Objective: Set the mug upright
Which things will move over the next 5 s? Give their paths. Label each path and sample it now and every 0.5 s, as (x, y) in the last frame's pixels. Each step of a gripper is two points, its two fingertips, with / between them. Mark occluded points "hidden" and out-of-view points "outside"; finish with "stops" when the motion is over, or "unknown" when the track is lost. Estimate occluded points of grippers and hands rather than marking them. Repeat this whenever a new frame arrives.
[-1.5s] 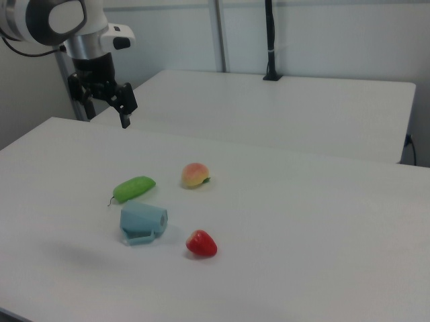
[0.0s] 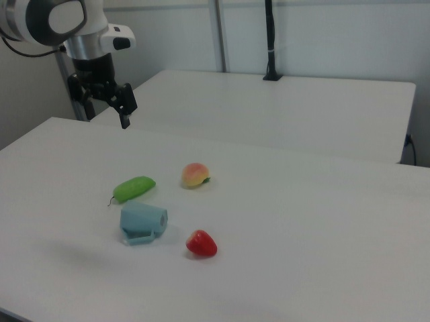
light blue mug: (143, 221) (143, 221) (143, 221) (143, 221) (143, 221) (143, 222) (143, 222) (138, 213) (131, 201) (131, 193) (137, 186)
gripper: (126, 127)/(94, 119) (113, 123)/(84, 121) (97, 133)/(73, 136) (108, 166)/(90, 173) (130, 190)/(115, 201) (141, 201)/(128, 214) (145, 211)/(138, 218) (145, 208)/(142, 211) (142, 204)/(141, 205) (134, 176)/(132, 176) (136, 174)/(133, 174)

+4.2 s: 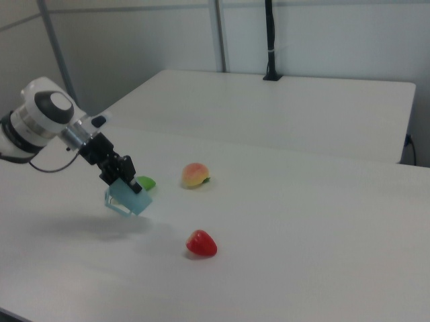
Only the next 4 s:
light blue mug: (128, 197) (134, 190) (139, 183) (143, 183) (144, 192) (146, 202) (147, 207) stops
gripper: (140, 192)/(138, 193) (131, 175)/(128, 174) (147, 172)/(144, 172) (165, 193)/(162, 192) (167, 207)/(164, 206) (174, 206)/(153, 203) (174, 188)/(144, 184) (151, 149)/(122, 139) (119, 124)/(94, 110)

